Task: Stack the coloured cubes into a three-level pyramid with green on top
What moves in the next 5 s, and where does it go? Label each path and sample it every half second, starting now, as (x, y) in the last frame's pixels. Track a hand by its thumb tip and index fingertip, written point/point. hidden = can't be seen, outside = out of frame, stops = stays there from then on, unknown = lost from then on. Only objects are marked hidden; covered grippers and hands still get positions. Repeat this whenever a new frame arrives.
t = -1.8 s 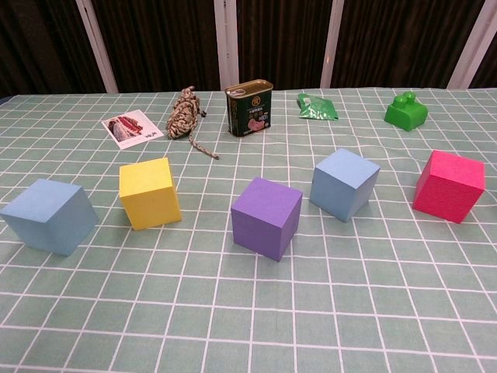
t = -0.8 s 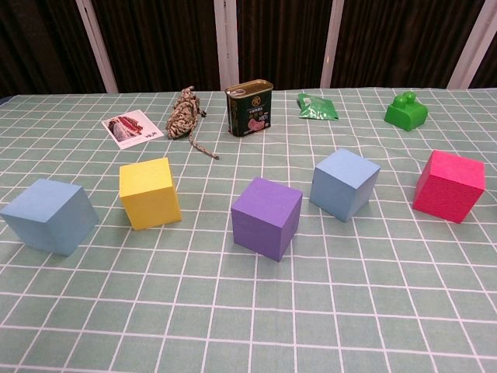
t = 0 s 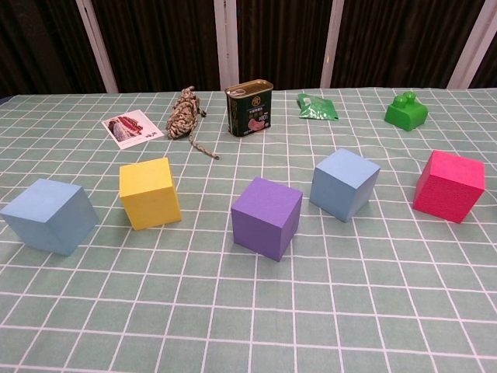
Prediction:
yellow cube: (150, 194) (150, 194) (150, 194) (153, 194) (156, 192) (158, 191) (168, 186) (191, 189) (210, 177) (215, 173) (212, 172)
left robot hand: outside (89, 173)/(106, 120) (116, 188)/(124, 142) (132, 197)/(137, 153) (136, 199)/(140, 154) (139, 202)/(142, 158) (156, 198)/(154, 159) (179, 200)/(182, 161) (197, 188)/(206, 149) (202, 182)/(212, 144) (196, 183)/(215, 134)

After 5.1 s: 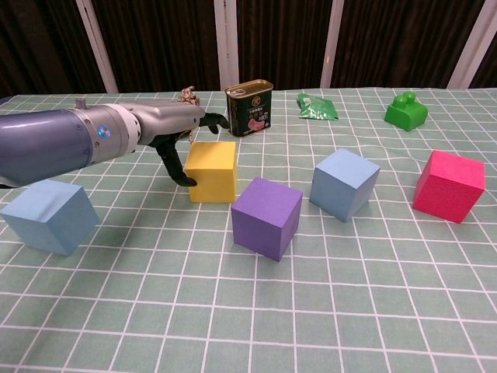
purple cube: (266, 218) (266, 218) (266, 218) (266, 218) (266, 218) (266, 218) (266, 218) (266, 218) (266, 218) (269, 216) (280, 207)
left robot hand: (194, 183)/(216, 132) (172, 174)/(203, 103) (93, 142)/(113, 53) outside outside outside outside outside outside outside outside
right robot hand: outside outside outside outside (440, 162)/(402, 64) (347, 192)/(303, 112) (291, 206)/(256, 119) (268, 232)/(242, 147) (262, 231)/(241, 147) (265, 227)/(247, 145) (285, 223)/(267, 145)

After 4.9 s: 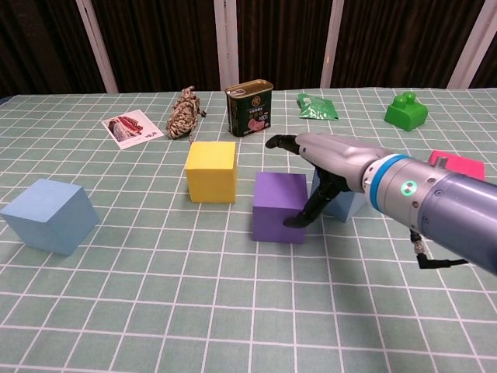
purple cube: (280, 207) (283, 207) (285, 208) (285, 203) (283, 187) (281, 175) (276, 173) (271, 173) (266, 172) (262, 169) (262, 170)
right robot hand: (286, 223)/(268, 145) (279, 221)/(263, 142) (277, 219)/(261, 141) (277, 214)/(262, 137) (275, 196)/(263, 122) (273, 183)/(264, 113) (267, 181)/(260, 113) (262, 180)/(257, 113) (256, 180)/(253, 114) (250, 178)/(250, 113) (251, 178)/(251, 114)

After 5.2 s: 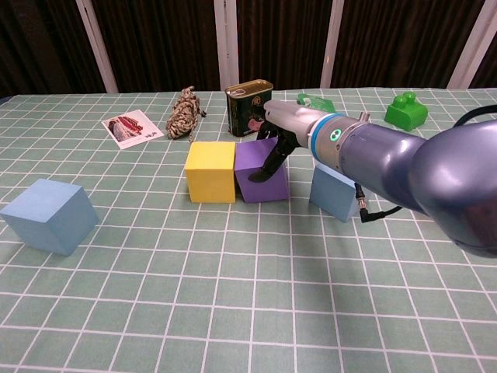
light blue cube: (344, 184) (344, 184) (344, 184) (344, 184) (344, 184) (344, 184) (344, 184) (354, 180) (362, 173) (364, 171) (360, 169)
right robot hand: (251, 178)/(251, 114) (252, 180)/(252, 115) (254, 186)/(252, 120) (258, 185)/(254, 117) (279, 171)/(270, 101) (319, 173)/(306, 106) (324, 188)/(315, 125) (351, 194)/(344, 134) (370, 186)/(364, 127) (375, 183)/(367, 125) (363, 177)/(352, 118)

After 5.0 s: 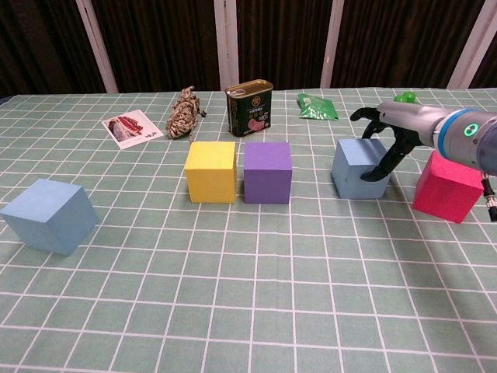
light blue cube: (360, 169) (354, 167) (344, 168) (332, 172) (328, 173) (326, 173) (322, 174) stops
right robot hand: (363, 177)/(352, 118) (356, 177)/(345, 116) (345, 179)/(337, 114) (333, 184)/(324, 119) (327, 185)/(320, 120) (324, 185)/(318, 121) (321, 186)/(315, 123) (318, 186)/(313, 124) (318, 187)/(314, 124) (326, 190)/(318, 128) (353, 175)/(344, 109)

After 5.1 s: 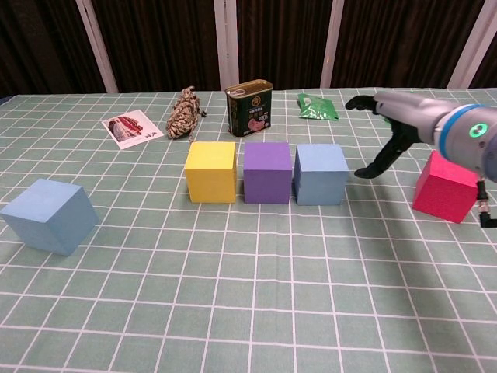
yellow cube: (211, 172) (211, 172) (211, 172) (211, 172) (211, 172) (213, 172) (217, 173) (217, 173) (219, 173) (223, 173) (224, 173)
left robot hand: outside outside (31, 147)/(52, 81) (95, 171)/(120, 124) (131, 196)/(153, 153) (156, 209)/(176, 166) (162, 215)/(181, 172) (161, 219)/(179, 176) (163, 221)/(181, 178) (166, 223)/(185, 179) (148, 198)/(166, 153)
right robot hand: (356, 173)/(348, 106) (442, 151)/(437, 78) (443, 131)/(439, 58) (435, 120)/(433, 48) (438, 113)/(438, 45) (443, 106)/(444, 38) (445, 107)/(445, 39) (444, 108)/(444, 40) (443, 110)/(444, 42) (441, 113)/(442, 45) (443, 117)/(443, 50)

